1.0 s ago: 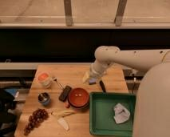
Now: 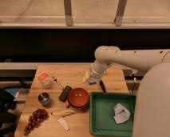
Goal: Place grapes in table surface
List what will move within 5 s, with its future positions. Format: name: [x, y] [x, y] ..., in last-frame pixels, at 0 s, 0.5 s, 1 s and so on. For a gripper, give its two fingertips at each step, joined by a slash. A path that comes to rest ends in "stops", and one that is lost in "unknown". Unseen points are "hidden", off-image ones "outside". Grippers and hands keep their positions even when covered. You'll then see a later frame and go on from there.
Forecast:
robot's right gripper: [85, 82]/[98, 82] [85, 82]/[98, 82] [85, 82]/[98, 82] [81, 83]/[95, 82] [61, 87]/[75, 83] [52, 92]/[66, 86] [51, 97]/[65, 91] [45, 104]/[60, 97] [36, 114]/[50, 106] [36, 115]/[50, 107] [32, 117]/[46, 109]

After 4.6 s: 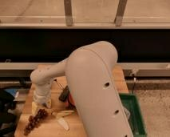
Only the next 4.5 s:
bunch of red grapes: [36, 120] [36, 120] [36, 120] [35, 122] [38, 120] [42, 113] [54, 101] [64, 85] [69, 77] [70, 75]
robot's right gripper: [35, 115]/[50, 107] [31, 118]/[46, 109] [32, 119]/[46, 110] [37, 117]/[43, 114] [42, 114]/[43, 113] [46, 109]/[47, 108] [56, 100]/[57, 99] [68, 84]/[69, 83] [73, 70]/[76, 70] [69, 71]/[80, 71]

